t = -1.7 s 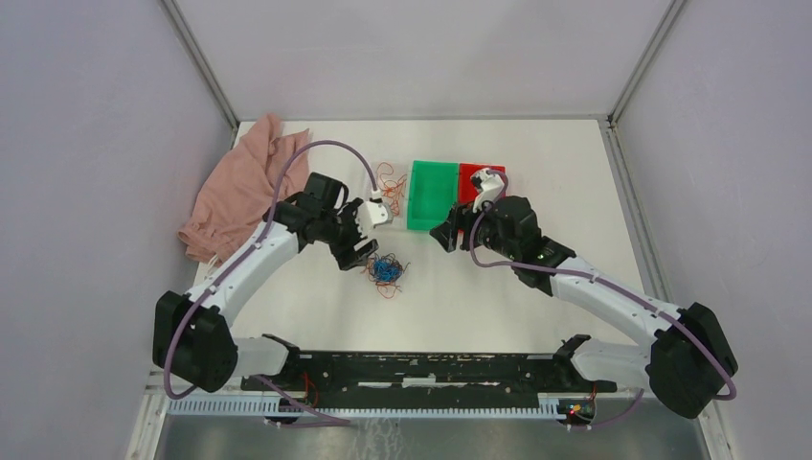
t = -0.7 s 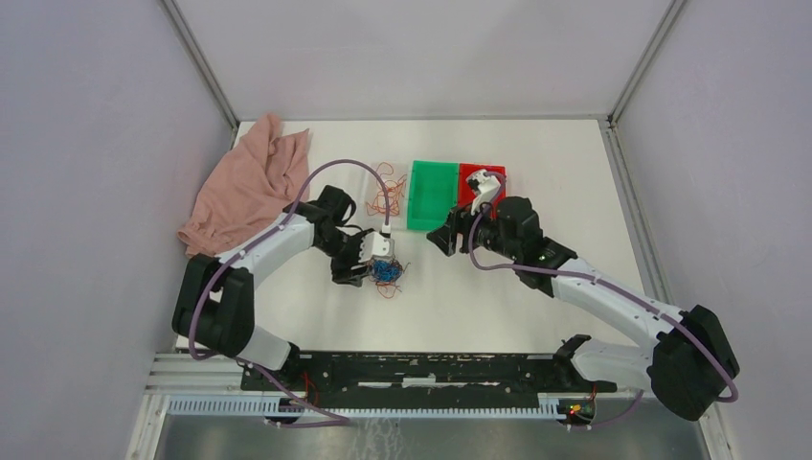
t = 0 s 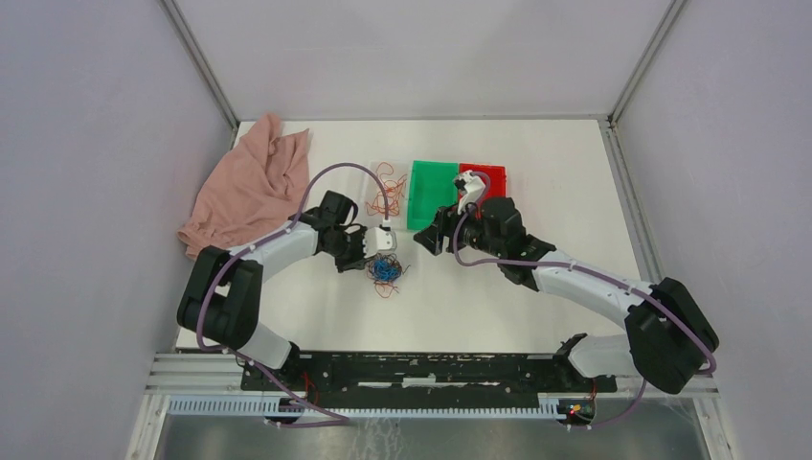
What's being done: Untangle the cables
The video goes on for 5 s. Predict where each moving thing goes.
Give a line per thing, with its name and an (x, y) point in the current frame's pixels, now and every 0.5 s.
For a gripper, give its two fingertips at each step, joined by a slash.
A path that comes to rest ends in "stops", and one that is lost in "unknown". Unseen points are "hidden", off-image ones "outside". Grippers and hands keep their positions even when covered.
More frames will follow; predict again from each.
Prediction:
orange cable: (386, 277) (384, 267) (383, 253) (386, 223) (389, 202) (386, 168) (376, 137) (362, 128) (370, 158) (388, 160) (392, 152)
blue cable tangle: (387, 269) (389, 263) (392, 256) (399, 248) (401, 254) (400, 258) (393, 266) (385, 275) stops
dark brown cable: (386, 272) (389, 266) (393, 259) (398, 253) (396, 258) (396, 260) (391, 271) (382, 284) stops
dark brown cable: (388, 269) (391, 263) (395, 256) (399, 250) (399, 256) (398, 259) (394, 268) (386, 279) stops
robot's left gripper: (364, 264)/(364, 268) (364, 254)/(364, 254) (362, 238)/(362, 238) (374, 203)/(374, 203) (378, 176)/(378, 176) (377, 128)/(377, 128) (363, 86)/(363, 86) (339, 37)/(339, 37) (369, 93)/(369, 93) (378, 108)/(378, 108) (384, 112)/(384, 112)
robot's right gripper: (415, 236)/(432, 228) (412, 238)/(429, 230) (405, 238)/(425, 227) (381, 228)/(398, 211) (365, 230)/(380, 215) (363, 227)/(378, 213) (368, 242)/(382, 232) (379, 259)/(395, 251) (374, 218)/(392, 206) (405, 210)/(429, 202) (428, 207)/(452, 202)

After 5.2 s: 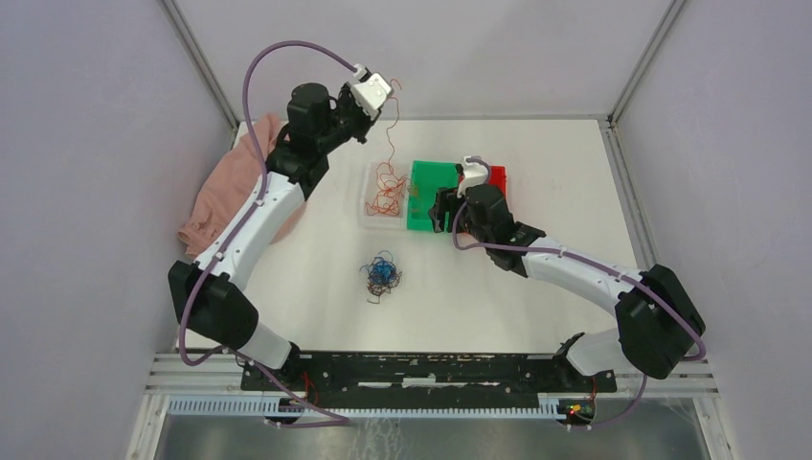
orange cable: (390, 150) (377, 140) (378, 157) (385, 179) (391, 188) stops
robot's left gripper: (382, 103)/(382, 103) (364, 75)/(364, 75) (373, 107)/(373, 107) (380, 157)/(380, 157) (396, 172)/(396, 172) (396, 175)/(396, 175) (382, 179)/(382, 179) (385, 181)/(392, 187) (374, 168)/(389, 187) (374, 252)/(380, 263) (385, 256)/(388, 268)
robot's right gripper: (430, 210)/(454, 205) (429, 211)/(452, 207) (432, 214)/(455, 209) (439, 209)/(463, 206) (443, 210)/(467, 207) (444, 210)/(468, 208) (445, 209)/(468, 207) (447, 208)/(470, 206) (448, 209)/(471, 207) (441, 224)/(463, 221) (436, 229)/(454, 225)

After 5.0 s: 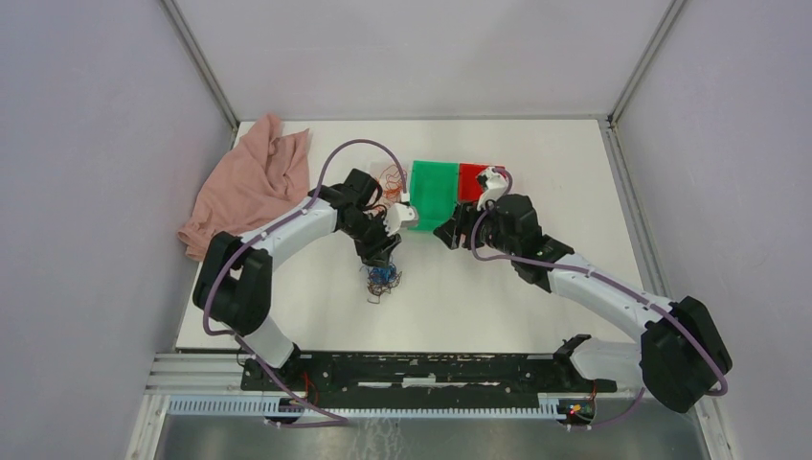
blue cable tangle: (382, 273) (382, 274) (382, 274) (390, 269) (401, 260) (391, 240) (386, 229) (394, 235) (413, 259) (382, 251) (349, 240)
dark brown cable: (379, 282) (379, 282) (380, 284) (388, 281) (399, 272) (385, 253) (380, 242) (381, 243) (382, 235) (377, 222) (372, 209)
dark brown cable: (383, 277) (383, 277) (382, 279) (389, 275) (400, 266) (387, 247) (383, 236) (388, 238) (404, 258) (379, 245) (351, 231)
robot's left gripper: (385, 257)/(388, 267) (382, 266)/(382, 268) (376, 265)/(376, 267) (369, 272)/(369, 272) (351, 236)/(354, 249) (361, 262)/(365, 280) (370, 249)/(375, 257) (367, 251)/(367, 251) (350, 218)/(350, 218) (349, 184)/(349, 184) (357, 188)/(357, 188)
robot's right gripper: (435, 230)/(454, 226) (411, 268)/(426, 263) (393, 274)/(400, 272) (403, 256)/(403, 256) (409, 258)/(409, 258) (402, 238)/(402, 238) (396, 225)/(396, 225) (411, 234)/(411, 234) (430, 261)/(430, 261) (431, 270)/(452, 268) (405, 228)/(429, 215)

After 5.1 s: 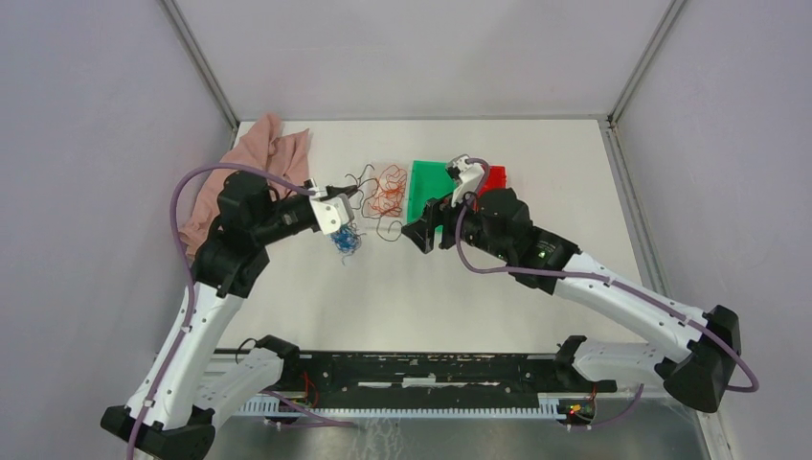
blue cable tangle: (345, 239) (393, 270) (372, 261) (371, 261) (368, 265) stops
dark brown cable: (372, 207) (375, 211) (369, 208) (372, 208) (390, 207) (427, 195) (458, 171) (482, 167) (483, 178) (479, 194) (478, 202)
dark brown cable: (348, 229) (390, 257) (374, 249) (373, 249) (365, 255) (354, 261) stops
robot's left gripper: (358, 188)/(358, 188) (357, 189)/(357, 189) (357, 190)/(357, 190) (357, 191)/(357, 191) (357, 195)/(357, 195) (351, 222)/(358, 251) (352, 240)/(356, 269) (352, 248)/(355, 274) (351, 246)/(354, 275) (349, 241)/(353, 269) (338, 231)/(346, 254)
robot's right gripper: (403, 227)/(426, 214) (375, 218)/(395, 203) (383, 235)/(401, 219) (382, 228)/(393, 215) (400, 205)/(400, 205) (460, 165)/(460, 165) (495, 130)/(495, 130) (497, 134)/(497, 134) (501, 143)/(501, 143) (491, 164)/(497, 163) (457, 164)/(473, 161)

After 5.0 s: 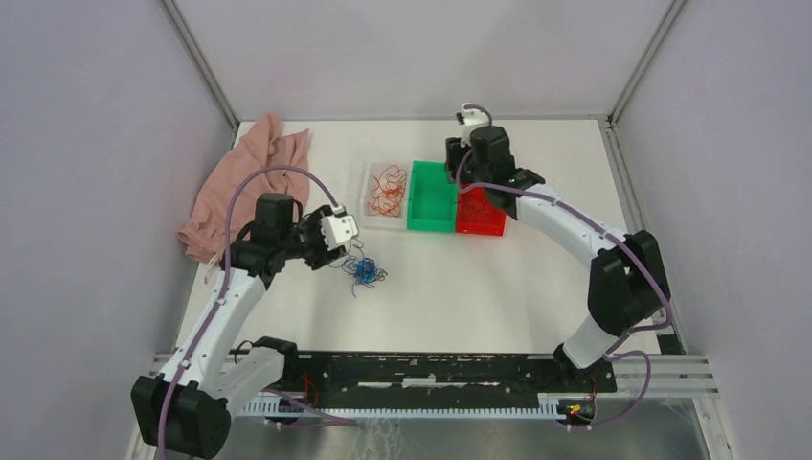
blue cable tangle: (365, 271) (365, 271) (365, 271) (365, 271) (353, 253) (378, 284) (375, 274) (370, 263) (380, 269) (402, 287) (401, 288)
dark brown cable: (355, 259) (355, 260) (356, 262) (357, 262) (349, 249) (366, 245) (367, 232) (367, 218) (370, 203) (374, 168) (371, 123)
robot's left gripper: (334, 229)/(343, 251) (331, 252)/(334, 272) (336, 258)/(334, 277) (335, 262)/(335, 262) (340, 237)/(340, 237) (353, 231)/(353, 231) (358, 225)/(358, 225) (363, 218)/(363, 218) (369, 204)/(369, 204) (362, 153)/(362, 153) (348, 121)/(348, 121)
robot's right gripper: (445, 166)/(462, 162) (381, 228)/(394, 222) (397, 223)/(410, 217) (407, 218)/(420, 215) (371, 232)/(386, 220) (353, 230)/(365, 214) (377, 232)/(391, 214) (362, 240)/(370, 223) (347, 233)/(353, 225) (367, 248)/(372, 244) (381, 249)/(395, 238)

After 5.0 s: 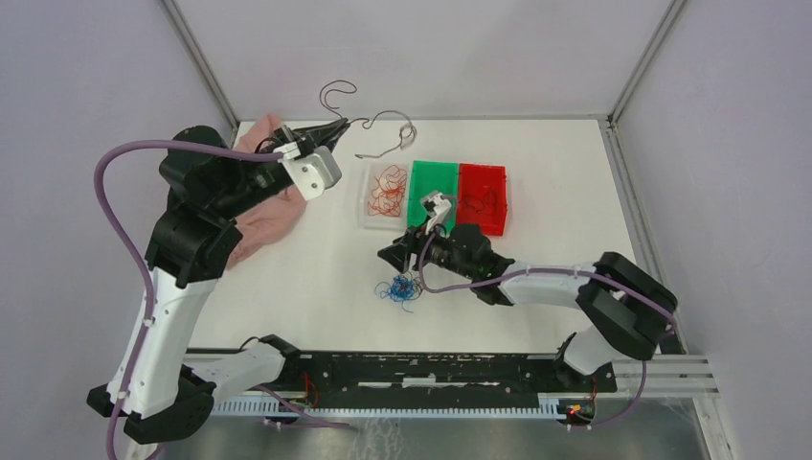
dark brown cable: (373, 121) (367, 153) (376, 173) (379, 194) (399, 226) (405, 233) (408, 239) (406, 243) (423, 230) (458, 189) (478, 197)
robot's left gripper: (350, 122)/(350, 122) (361, 148)/(361, 148) (372, 176)/(372, 176) (377, 187)/(377, 187) (387, 204)/(387, 204) (392, 212)/(392, 212) (398, 223)/(398, 223) (400, 231)/(400, 231) (397, 205)/(400, 235) (374, 181)/(393, 218) (372, 186)/(390, 223)
robot's right gripper: (379, 251)/(393, 241) (396, 215)/(415, 194) (381, 201)/(398, 178) (374, 193)/(383, 179) (393, 189)/(394, 189) (421, 205)/(438, 179) (413, 248)/(414, 216) (394, 242)/(391, 219) (398, 207)/(398, 207) (465, 168)/(465, 168) (483, 180)/(483, 180)

